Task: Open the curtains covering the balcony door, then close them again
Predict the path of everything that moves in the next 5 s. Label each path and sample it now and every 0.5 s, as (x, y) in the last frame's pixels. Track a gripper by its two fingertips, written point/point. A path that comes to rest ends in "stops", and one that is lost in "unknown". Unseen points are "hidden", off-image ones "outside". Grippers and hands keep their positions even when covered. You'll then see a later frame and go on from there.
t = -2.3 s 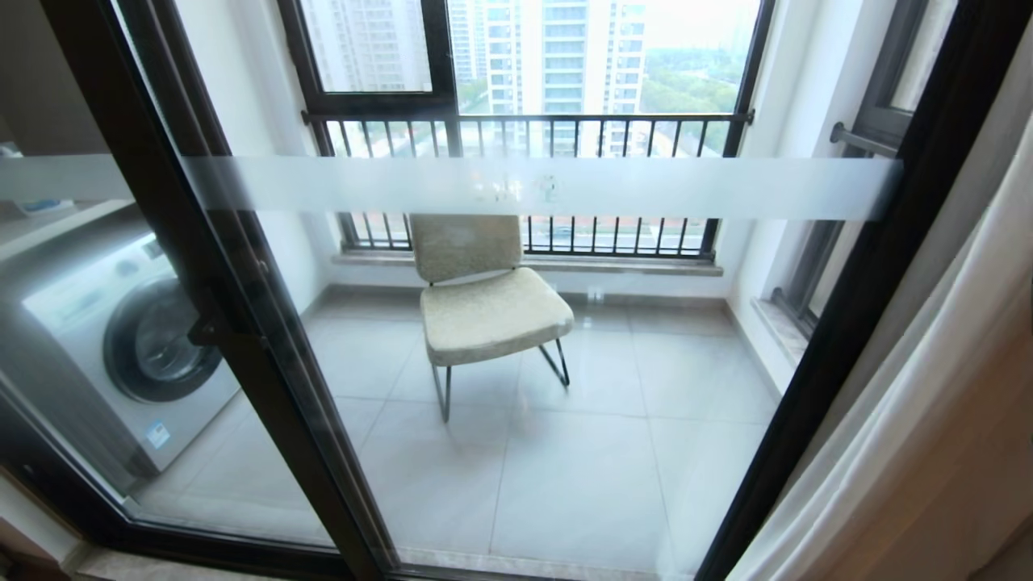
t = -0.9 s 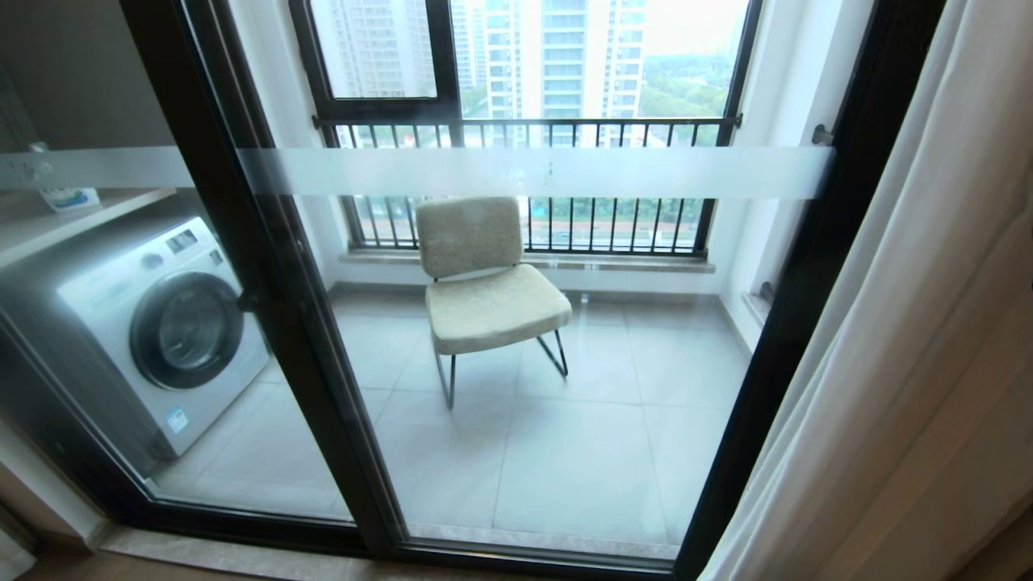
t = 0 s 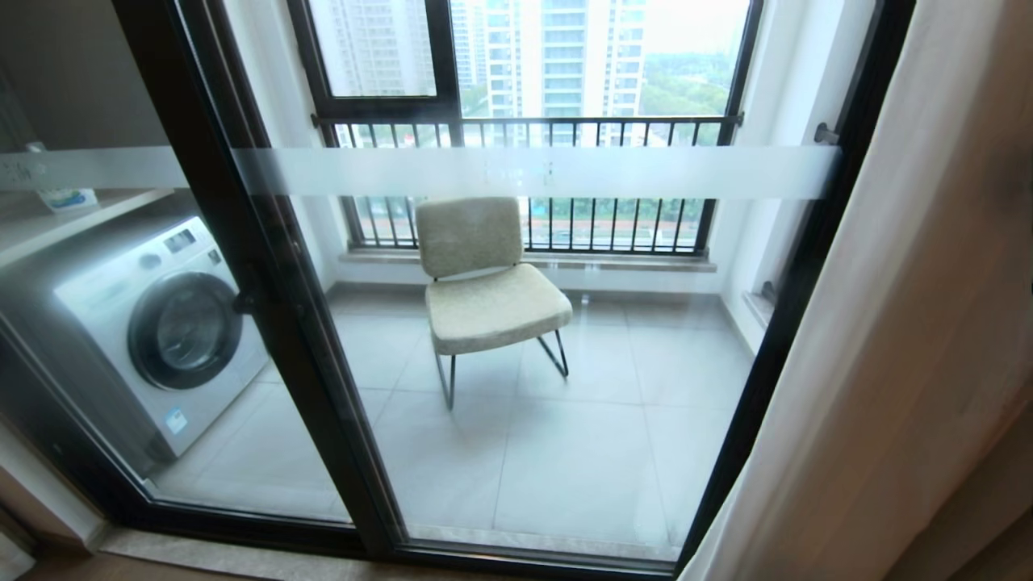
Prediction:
white sheer curtain: (894, 326) (882, 326) (900, 359) (921, 394) (937, 420) (943, 427) (951, 443) (961, 464) (970, 484) (978, 504) (966, 484)

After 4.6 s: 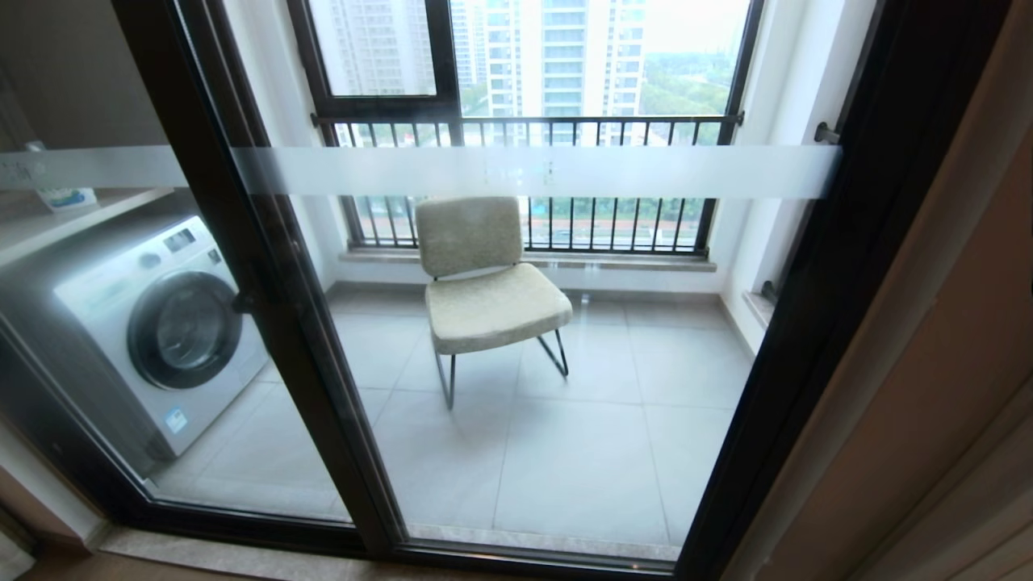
white sheer curtain: (980, 508) (962, 478) (944, 441) (934, 415) stops

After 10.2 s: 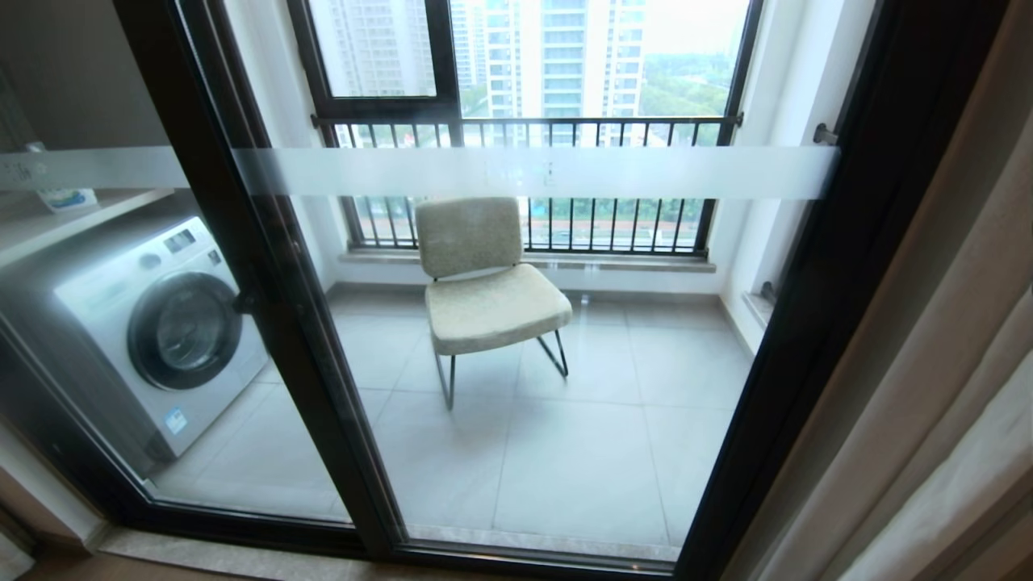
white sheer curtain: (936, 412) (936, 412) (936, 412) (937, 412) (937, 413) (937, 412) (936, 406) (934, 400) (930, 395) (920, 394) (920, 393)

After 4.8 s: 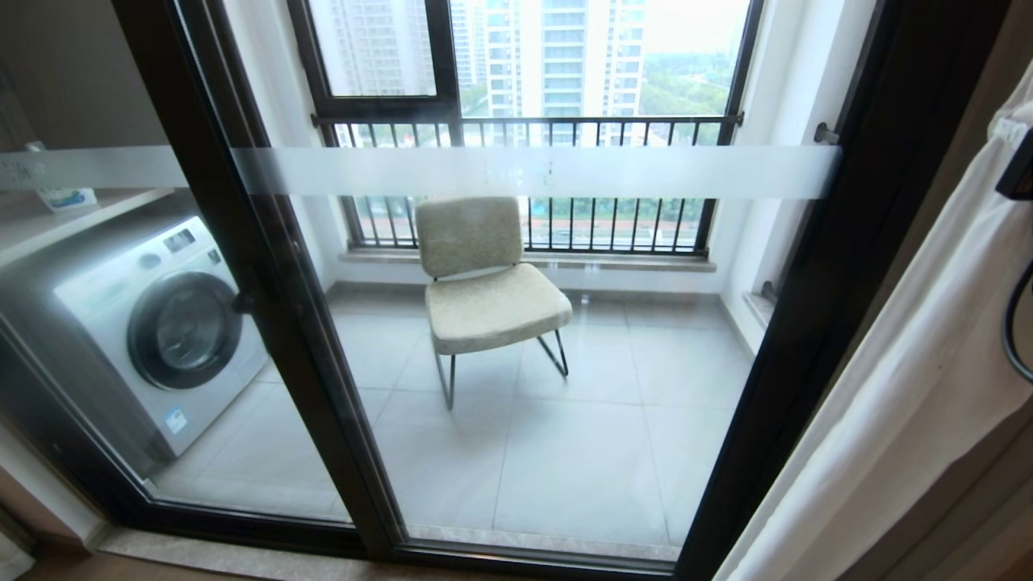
white sheer curtain: (917, 392) (924, 394) (929, 394) (936, 397) (932, 394) (928, 386) (924, 378) (920, 369) (917, 366) stops
black robot gripper: (999, 149)/(1009, 139) (999, 146)/(1009, 136) (1001, 150)/(1010, 140) (992, 153)/(1001, 143) (988, 150)/(998, 141) (975, 145)/(985, 135) (961, 138)/(972, 130) (947, 132)/(958, 124) (940, 131)/(951, 123) stops

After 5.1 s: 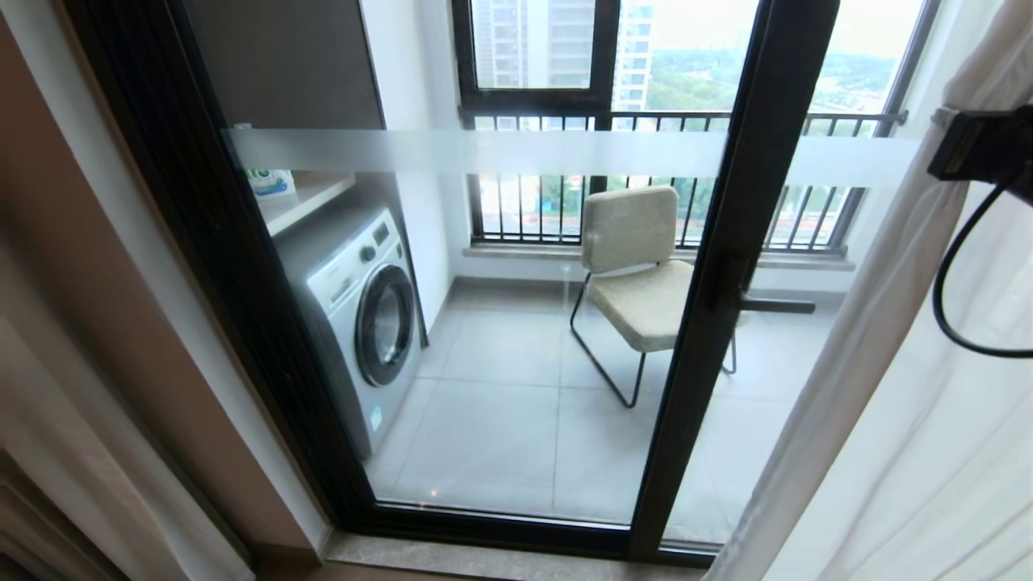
white sheer curtain: (914, 361) (912, 361) (910, 363) (907, 365) (903, 365) (896, 347) (873, 323) (850, 313) (825, 311) (837, 333) (868, 342)
black robot gripper: (935, 131)/(946, 123) (933, 131)/(944, 123) (931, 132)/(942, 124) (929, 131)/(940, 123) (927, 130)/(938, 122) (891, 116)/(902, 108) (818, 111)/(830, 103) (724, 119)/(735, 111) (678, 130)/(689, 122) (740, 111)/(751, 103) (817, 84)/(828, 76)

